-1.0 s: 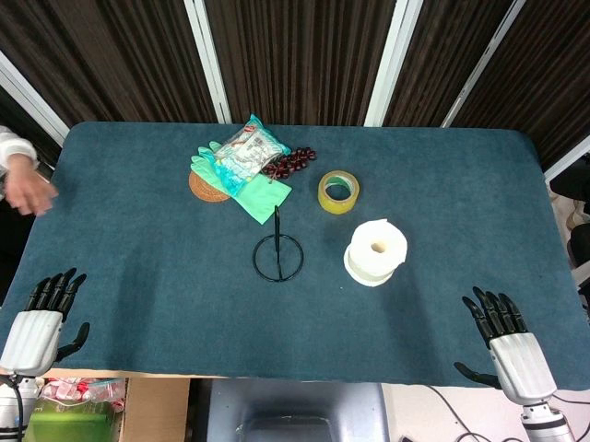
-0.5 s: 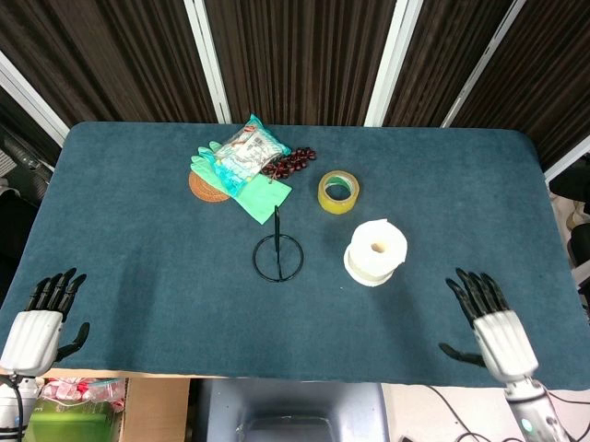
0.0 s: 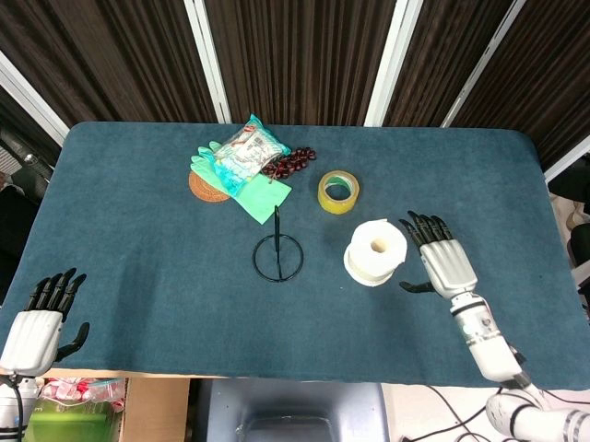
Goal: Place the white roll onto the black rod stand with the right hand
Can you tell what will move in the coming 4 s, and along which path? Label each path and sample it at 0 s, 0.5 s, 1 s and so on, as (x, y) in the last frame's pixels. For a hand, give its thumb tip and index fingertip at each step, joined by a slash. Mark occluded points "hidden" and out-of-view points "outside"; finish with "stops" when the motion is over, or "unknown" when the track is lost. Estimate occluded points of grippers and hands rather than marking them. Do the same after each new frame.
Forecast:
white paper roll: (375, 252) (375, 252) (373, 252) (371, 238) (345, 208) (307, 202) (280, 213) (283, 221) (277, 241)
left robot hand: (87, 324)/(85, 275) (87, 324)/(85, 275) (87, 324)/(85, 275) (87, 324)/(85, 275) (85, 324)/(83, 275) (80, 322)/(77, 274) (77, 320)/(73, 272) stops
right robot hand: (400, 284)/(400, 220) (384, 274)/(383, 213) (379, 275)/(376, 218) (378, 262)/(378, 208) (357, 244)/(361, 174) (318, 240)/(322, 165) (288, 247)/(291, 178) (290, 247)/(301, 171) (327, 270)/(328, 193)

